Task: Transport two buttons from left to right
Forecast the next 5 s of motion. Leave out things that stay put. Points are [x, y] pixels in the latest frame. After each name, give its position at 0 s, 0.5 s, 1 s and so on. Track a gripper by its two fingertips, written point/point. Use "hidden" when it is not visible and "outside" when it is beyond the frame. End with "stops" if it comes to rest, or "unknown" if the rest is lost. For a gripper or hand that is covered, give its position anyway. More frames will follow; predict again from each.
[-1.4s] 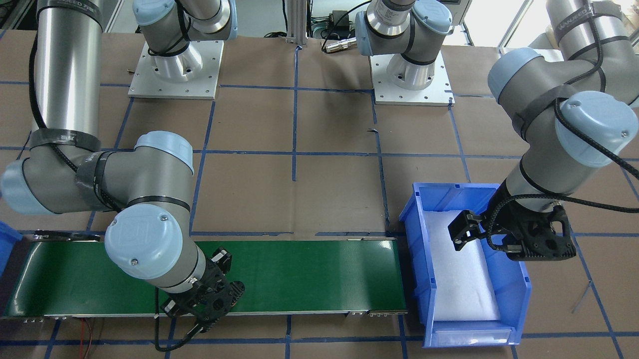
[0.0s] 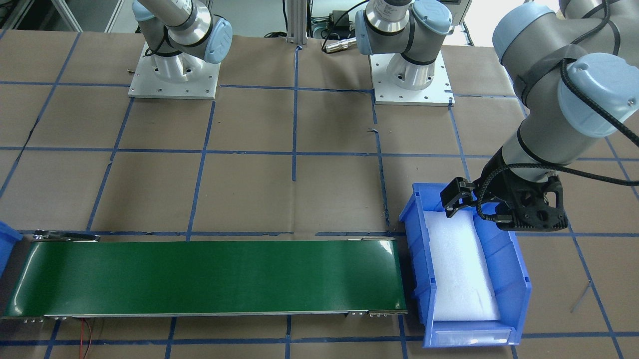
robot's left gripper: [494, 213]/[449, 213] [493, 212]/[446, 211] [493, 210]/[446, 210] [496, 208]/[449, 208] [498, 208]/[451, 208] [487, 209]/[439, 209] [478, 197]/[427, 197] [471, 192]/[421, 193] stops
robot's right gripper: outside outside outside outside outside outside outside outside outside outside [64, 210]/[1, 227]

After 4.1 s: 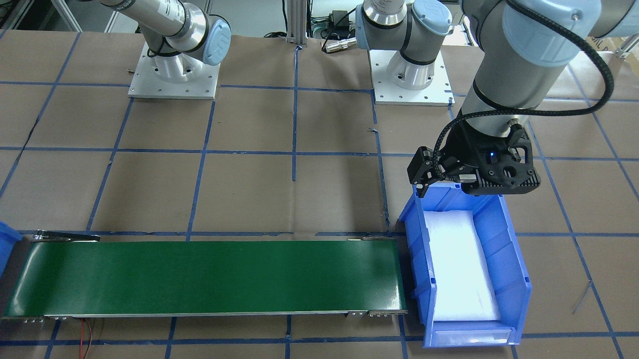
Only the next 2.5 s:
robot's right gripper: outside outside [93, 188]/[30, 206] [135, 133]/[79, 149] [148, 124]/[94, 141] [152, 126]/[99, 144]

